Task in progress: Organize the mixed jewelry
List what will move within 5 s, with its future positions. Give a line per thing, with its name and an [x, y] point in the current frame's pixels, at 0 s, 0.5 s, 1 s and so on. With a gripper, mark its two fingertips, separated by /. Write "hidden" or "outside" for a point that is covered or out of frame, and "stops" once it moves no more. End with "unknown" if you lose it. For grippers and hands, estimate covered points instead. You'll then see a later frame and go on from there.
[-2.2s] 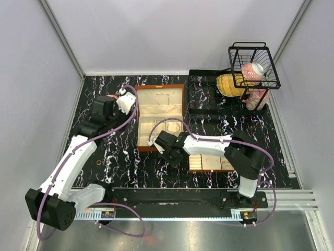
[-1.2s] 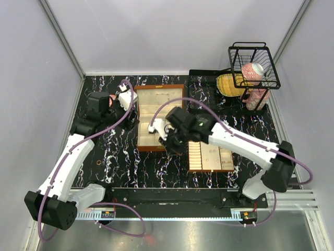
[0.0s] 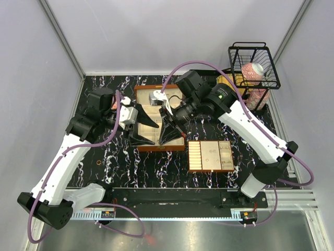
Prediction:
small metal ring: [159, 144] [158, 144] [158, 144] [157, 142] [157, 142] [158, 141] [159, 140] [160, 137] [161, 133] [162, 131] [162, 129]
robot's left gripper: [159, 127]/[156, 142] [160, 131]/[157, 143] [161, 132]/[158, 144] [161, 135]/[158, 144] [161, 136]/[159, 141] [160, 137]/[160, 140] [160, 138]/[160, 139] [160, 136]/[160, 136] [161, 130]/[161, 130] stops
robot's right gripper: [159, 143]/[159, 143] [159, 142]/[159, 142] [159, 141]/[159, 141] [158, 140]/[158, 140] [158, 139]/[158, 139] [158, 138]/[158, 138] [159, 138]/[159, 138] [161, 136]/[160, 135] [162, 131]/[162, 126] [162, 127]/[162, 126] [162, 126]/[162, 126]

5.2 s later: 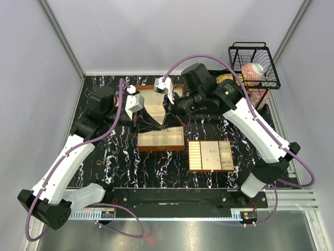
robot's left gripper: [163, 128]/[163, 128] [163, 124]/[163, 130] [162, 120]/[163, 125] [161, 118]/[162, 126] [151, 112]/[152, 120] [136, 104]/[139, 114] [130, 101]/[135, 111] [129, 101]/[134, 111] stops
robot's right gripper: [162, 127]/[162, 127] [163, 125]/[163, 125] [163, 125]/[163, 125] [169, 127]/[169, 127] [183, 136]/[183, 136] [197, 144]/[197, 144] [198, 149]/[198, 149] [197, 151]/[197, 151] [196, 151]/[196, 151] [197, 152]/[197, 152] [196, 154]/[196, 154]

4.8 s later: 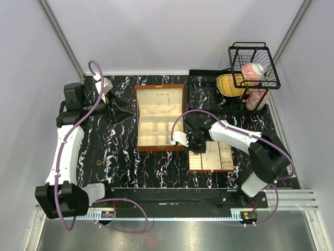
robot's left gripper: [129, 104]/[134, 113] [128, 104]/[133, 114] [126, 109]/[131, 119] [100, 121]/[109, 128] [91, 138]/[102, 146] [96, 146]/[106, 153] [97, 159]/[105, 166] [97, 157]/[103, 161] [95, 151]/[100, 156] [96, 153]/[100, 159] [98, 155]/[100, 162]
robot's right gripper: [196, 153]/[196, 153] [196, 154]/[196, 154] [194, 148]/[194, 145] [192, 140]/[193, 137] [204, 131]/[206, 129] [206, 128]/[208, 127] [207, 128]/[209, 127] [207, 127]/[209, 126] [207, 128]/[208, 128] stops

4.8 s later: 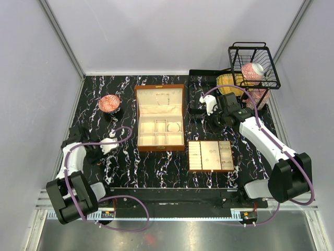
gold ring: [99, 163] [99, 163] [99, 163] [99, 163] [99, 162] [99, 161] hidden hidden hidden [131, 121] [141, 114]
robot's left gripper: [97, 155]/[100, 162] [98, 155]/[100, 161] [97, 156]/[99, 161] [97, 155]/[99, 161] [97, 155]/[99, 161] [98, 156]/[99, 159] [103, 155]/[103, 155] [106, 155]/[106, 155] [112, 144]/[112, 144] [130, 121]/[130, 121] [143, 110]/[143, 110]
robot's right gripper: [207, 130]/[207, 130] [206, 131]/[207, 130] [206, 131]/[207, 131] [206, 132]/[206, 131] [205, 132]/[206, 132] [205, 134]/[206, 133] [205, 134]/[206, 133] [205, 131]/[206, 131] [196, 123]/[199, 121] [172, 120]/[177, 115] [158, 111]/[162, 106]

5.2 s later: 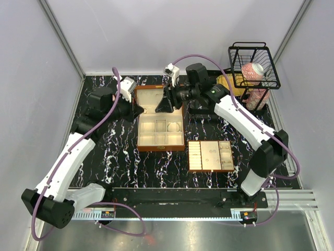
gold ring: [145, 111] [144, 110] [144, 109] [144, 110] [146, 112] [147, 114] [150, 117] [153, 121] stops
robot's left gripper: [144, 109]/[144, 109] [143, 108]/[143, 108] [142, 108]/[142, 108] [142, 108]/[142, 108] [143, 108]/[143, 108] [142, 107]/[143, 108] [142, 106]/[149, 114] [149, 111]/[150, 121] [151, 114]/[151, 121] [154, 117]/[154, 123] [154, 119]/[154, 123]
robot's right gripper: [156, 111]/[160, 107] [149, 109]/[153, 106] [146, 110]/[149, 108] [144, 111]/[147, 109] [144, 111]/[144, 110] [144, 110]/[144, 110] [152, 118]/[152, 118] [156, 123]/[156, 123] stops

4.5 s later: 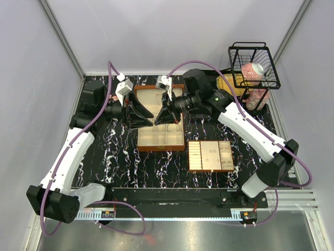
robot's left gripper: [154, 117]/[154, 123] [154, 119]/[154, 123] [154, 120]/[154, 122] [154, 121]/[154, 122] [155, 121]/[155, 122] [154, 120]/[154, 120] [170, 128]/[170, 128] [192, 144]/[192, 144] [195, 148]/[195, 148] stops
robot's right gripper: [155, 123]/[155, 123] [155, 123]/[155, 123] [155, 123]/[155, 123] [155, 123]/[155, 123] [155, 123]/[155, 121] [159, 120]/[161, 115] [195, 89]/[199, 86] [224, 100]/[229, 100] [233, 108]/[237, 108] [233, 110]/[238, 110] [234, 110]/[238, 110]

